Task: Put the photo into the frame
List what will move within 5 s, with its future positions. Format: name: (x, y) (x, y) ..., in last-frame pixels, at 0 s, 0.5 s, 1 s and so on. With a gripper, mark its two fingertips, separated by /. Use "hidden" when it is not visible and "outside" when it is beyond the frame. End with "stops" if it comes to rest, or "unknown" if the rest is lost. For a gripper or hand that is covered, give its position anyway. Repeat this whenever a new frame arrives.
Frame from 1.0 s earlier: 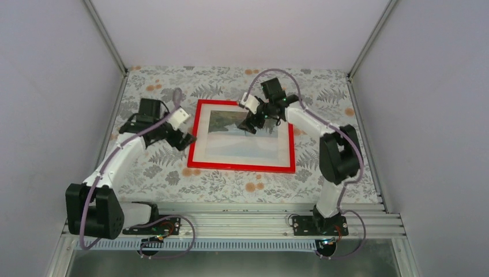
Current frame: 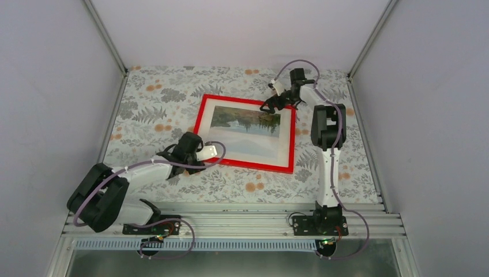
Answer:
robot's left gripper: (193, 140)/(201, 161) (185, 112)/(199, 128) (207, 94)/(221, 108) (215, 89)/(228, 101) (183, 117)/(199, 130) (173, 143)/(188, 154) (176, 135)/(188, 143) (176, 121)/(189, 130) (176, 119)/(188, 128) (174, 117)/(188, 127) (163, 92)/(180, 106)
robot's right gripper: (261, 110)/(272, 103) (274, 140)/(283, 133) (263, 174)/(268, 166) (243, 176)/(246, 166) (266, 107)/(276, 99) (271, 105)/(284, 102) (274, 119)/(286, 116) (281, 144)/(292, 140) (281, 149)/(291, 145) (281, 150)/(291, 146) (295, 127)/(308, 125)

